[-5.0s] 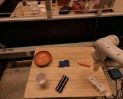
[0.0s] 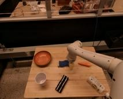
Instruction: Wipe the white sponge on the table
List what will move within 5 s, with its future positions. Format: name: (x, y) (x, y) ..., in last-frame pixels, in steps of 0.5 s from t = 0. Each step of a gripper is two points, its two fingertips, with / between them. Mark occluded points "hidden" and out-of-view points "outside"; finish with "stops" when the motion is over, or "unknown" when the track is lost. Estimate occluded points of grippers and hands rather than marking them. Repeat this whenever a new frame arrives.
robot gripper: (71, 70)/(68, 61) (71, 70)/(66, 61) (70, 70)/(65, 61) (70, 70)/(64, 62) (69, 71)/(62, 62) (69, 71)/(62, 62) (69, 71)/(61, 62) (69, 71)/(61, 63) (69, 71)/(60, 63) (70, 71)/(60, 63) (70, 71)/(59, 63)

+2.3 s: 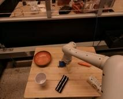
robot gripper: (69, 71)/(62, 62) (69, 71)/(61, 62) (69, 71)/(61, 62) (69, 71)/(60, 63) (70, 71)/(60, 63) (70, 71)/(59, 63) (70, 70)/(59, 64) (72, 70)/(59, 64) (73, 69)/(59, 65) (73, 69)/(62, 64) (69, 68)/(66, 66)

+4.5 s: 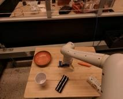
blue and white sponge: (64, 64) (64, 64) (64, 64) (64, 64) (64, 64) (64, 64) (64, 64) (65, 64) (66, 65) (70, 65) (73, 63)
robot gripper: (73, 69)/(62, 64) (69, 68)/(66, 66) (72, 68)/(63, 62) (70, 68)/(62, 62) (69, 68)/(61, 61) (68, 69)/(61, 60) (68, 69)/(61, 61) (68, 69)/(62, 61) (68, 68)/(65, 62) (72, 68)/(69, 61) (75, 66)/(71, 60)

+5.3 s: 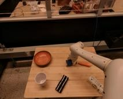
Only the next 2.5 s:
blue and white sponge: (71, 62) (66, 61) (61, 61) (62, 62) (63, 67) (65, 72)
robot gripper: (74, 65)/(70, 59) (69, 63)/(65, 58) (65, 63)/(60, 59) (65, 64)/(60, 59) (66, 69)/(61, 64) (68, 75)/(64, 70)

